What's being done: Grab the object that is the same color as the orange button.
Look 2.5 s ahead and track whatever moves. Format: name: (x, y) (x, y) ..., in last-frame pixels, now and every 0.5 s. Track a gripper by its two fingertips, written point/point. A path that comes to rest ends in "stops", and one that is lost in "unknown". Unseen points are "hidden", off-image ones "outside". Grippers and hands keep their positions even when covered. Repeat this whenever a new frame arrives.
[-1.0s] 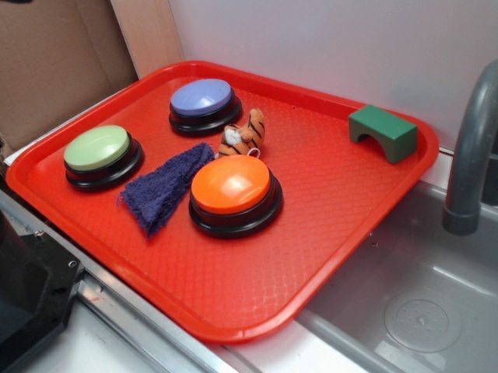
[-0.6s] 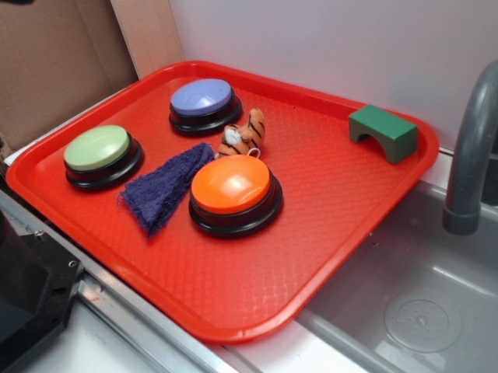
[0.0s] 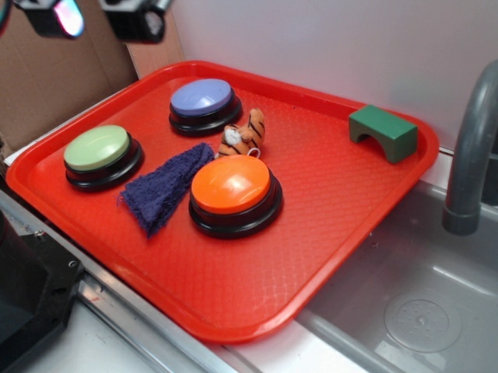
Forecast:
orange plush tiger: (242, 138) (242, 138) (242, 138) (241, 139) (233, 139) (218, 113)
robot's right gripper: (87, 43)/(152, 44) (170, 92)/(234, 85) (201, 120)/(261, 118) (222, 144)/(277, 145) (229, 151)/(270, 149) (218, 118)/(251, 122)

